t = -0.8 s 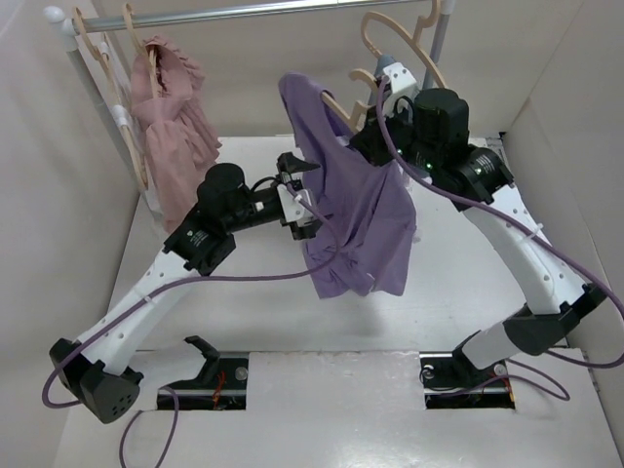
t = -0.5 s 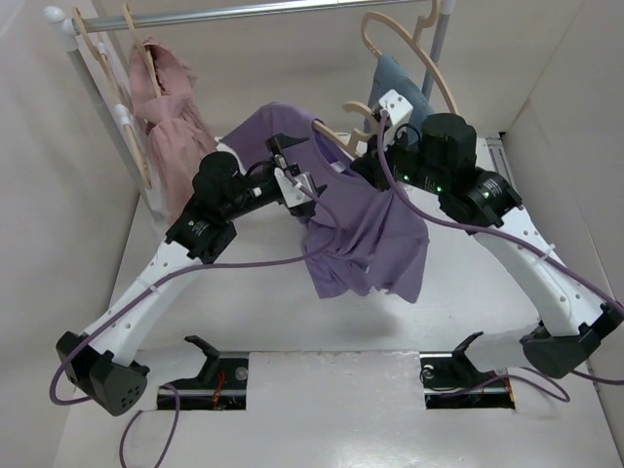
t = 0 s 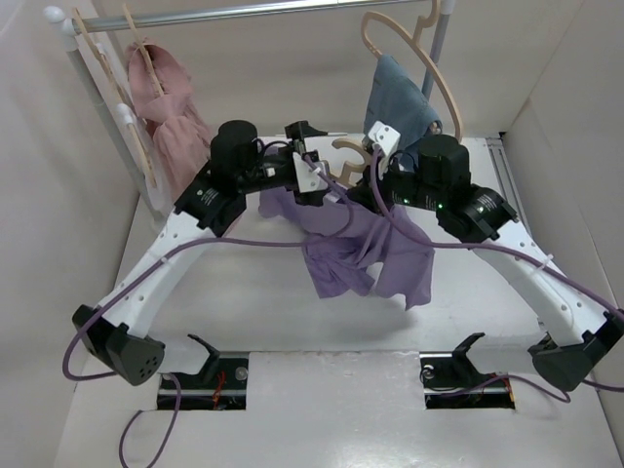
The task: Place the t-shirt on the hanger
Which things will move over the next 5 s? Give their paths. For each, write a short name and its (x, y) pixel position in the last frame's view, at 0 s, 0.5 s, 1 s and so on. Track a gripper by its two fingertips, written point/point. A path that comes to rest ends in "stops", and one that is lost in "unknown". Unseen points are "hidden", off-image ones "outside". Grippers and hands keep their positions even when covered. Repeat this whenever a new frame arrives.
purple t-shirt: (358, 237) (353, 237) (341, 236) (344, 240) (343, 242) (342, 240) (350, 217) (355, 173) (356, 139) (356, 127) (355, 129)
beige shirt hanger: (348, 175) (342, 181) (329, 183) (329, 188) (328, 189) (331, 185) (351, 150) (367, 91) (370, 53) (369, 41) (368, 45)
robot's left gripper: (328, 135)/(336, 180) (333, 168)/(333, 182) (322, 176)/(322, 189) (321, 180)/(321, 194) (320, 181)/(320, 194) (320, 174)/(321, 196) (303, 132)/(323, 169) (270, 120)/(304, 149) (263, 155)/(296, 181) (263, 158)/(295, 183) (264, 161)/(296, 187)
robot's right gripper: (345, 192)/(346, 191) (344, 197)/(345, 196) (338, 205)/(348, 185) (350, 207)/(367, 169) (373, 229)/(377, 222) (372, 226)/(373, 224) (384, 210)/(386, 209) (387, 129)/(389, 129) (380, 86)/(382, 85) (374, 100)/(376, 100) (374, 137)/(413, 126)

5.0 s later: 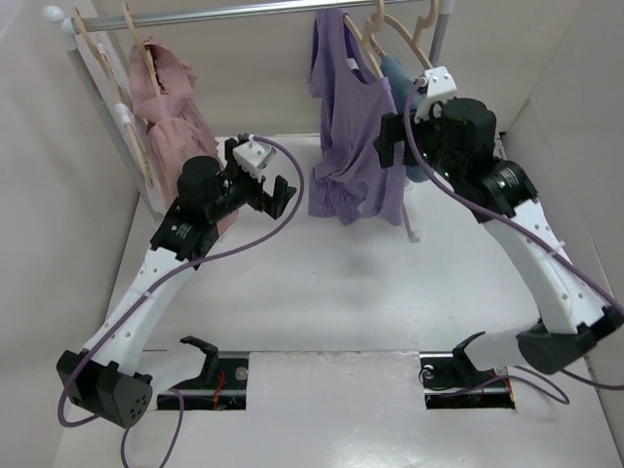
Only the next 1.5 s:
purple t-shirt: (355, 129) (353, 132) (346, 136) (344, 138)
robot's left gripper: (264, 163)/(296, 188) (254, 223)/(284, 244) (220, 241)/(255, 249) (206, 235)/(243, 239)
robot's right gripper: (376, 140)/(415, 129) (397, 234)/(433, 230) (425, 237)/(457, 248) (436, 228)/(467, 241)

